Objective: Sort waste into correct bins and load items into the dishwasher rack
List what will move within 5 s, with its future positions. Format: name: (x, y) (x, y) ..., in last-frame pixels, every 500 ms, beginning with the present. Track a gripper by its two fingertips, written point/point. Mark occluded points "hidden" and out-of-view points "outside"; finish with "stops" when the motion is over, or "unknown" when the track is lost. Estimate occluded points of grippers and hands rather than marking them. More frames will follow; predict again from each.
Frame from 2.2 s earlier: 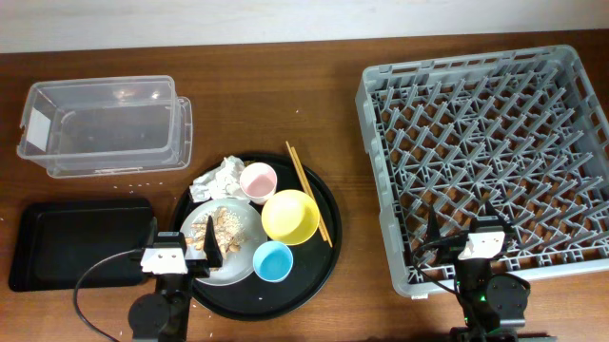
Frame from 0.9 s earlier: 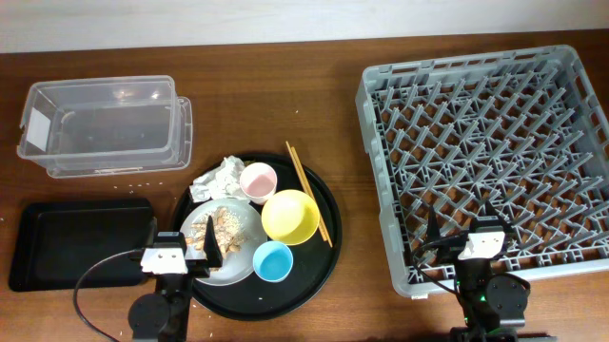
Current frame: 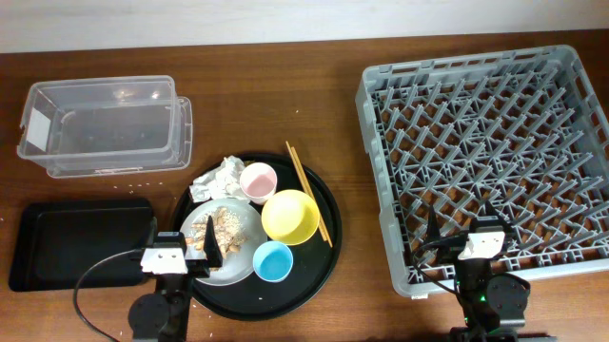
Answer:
robot's left gripper: (157, 219)/(209, 218) (157, 219)/(209, 218) (188, 214)/(237, 227) (251, 235)/(282, 281) (248, 235)/(280, 276) (240, 230)/(275, 266) (219, 225)/(259, 246) (199, 223)/(244, 236) (189, 222)/(236, 231) (187, 204)/(233, 202) (179, 214)/(226, 204)

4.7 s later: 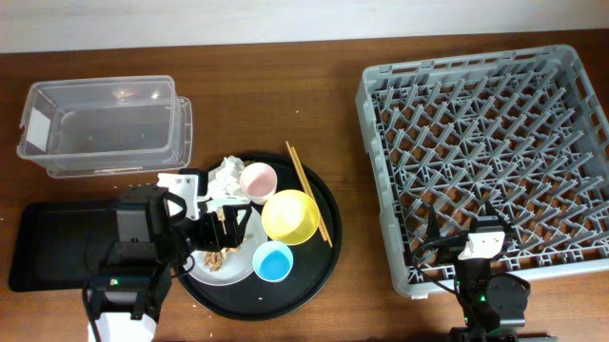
robot's left gripper: (208, 207)/(250, 208) (163, 200)/(213, 187) (166, 212)/(215, 198) (166, 203)/(215, 188) (176, 179)/(213, 168) (202, 169)/(228, 161) (214, 166)/(240, 162) (216, 170)/(237, 166) (222, 171)/(228, 170) (223, 174)/(223, 174) (216, 168)/(216, 168)

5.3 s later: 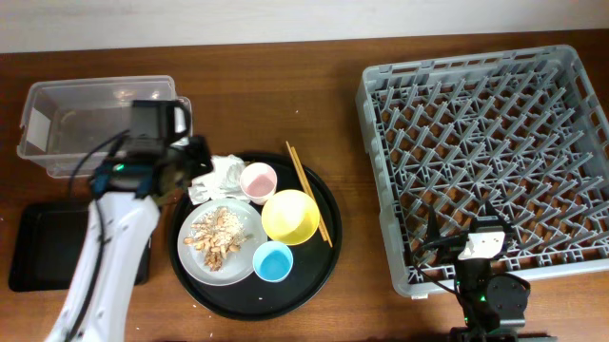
robot's left gripper: (197, 155)/(197, 155) (126, 118)/(126, 118) (104, 99)/(108, 96) (87, 127)/(125, 100) (158, 161)/(192, 138) (180, 191)/(217, 172) (175, 204)/(206, 190) (182, 224)/(208, 211) (187, 203)/(208, 190) (188, 200)/(208, 187) (187, 200)/(203, 189)

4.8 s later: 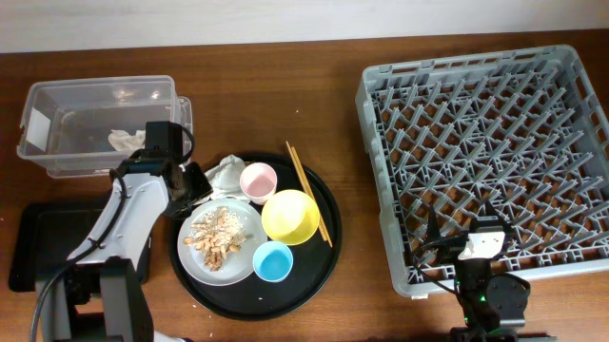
large crumpled white napkin: (220, 181) (220, 181) (219, 182) (214, 184) (200, 175) (156, 122) (135, 113) (131, 124) stops
robot's left gripper: (186, 201)/(204, 190) (193, 196)/(198, 193) (194, 204)/(194, 204) (190, 197)/(190, 197) (177, 163)/(177, 163) (117, 95)/(117, 95) (87, 117)/(112, 91) (110, 122)/(150, 92) (177, 180)/(218, 162) (194, 181)/(239, 174) (198, 179)/(243, 177)

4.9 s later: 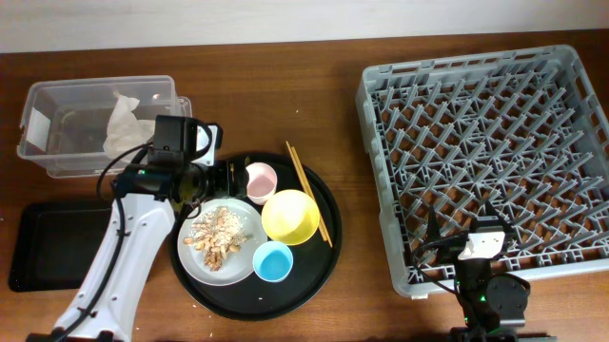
gold and brown wrapper: (219, 181) (219, 181) (219, 181) (219, 181) (219, 181) (218, 180) (219, 182) (214, 154) hidden hidden (147, 124)
robot's left gripper: (203, 179)/(248, 177) (202, 172)/(244, 167) (185, 179)/(221, 170) (194, 180)/(224, 177) (207, 183)/(229, 182) (209, 185)/(228, 184) (213, 187)/(225, 187) (214, 167)/(214, 167) (146, 111)/(146, 111) (116, 122)/(123, 103) (119, 120)/(130, 90)

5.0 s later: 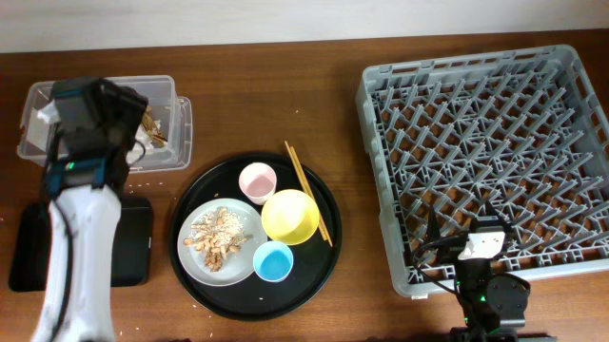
robot's left gripper: (119, 122)/(131, 91) (139, 216)/(162, 183) (130, 246)/(155, 215) (97, 254)/(136, 208) (85, 270)/(121, 221) (85, 270)/(122, 221) (93, 260)/(127, 210) stops
robot's right gripper: (433, 207)/(485, 203) (433, 207)/(484, 203) (433, 207)/(485, 203) (433, 207)/(485, 203) (433, 207)/(485, 203) (433, 207)/(484, 203) (433, 207)/(485, 203) (434, 206)/(486, 203) (398, 223)/(443, 199) (381, 266)/(416, 216) (387, 278)/(409, 224)

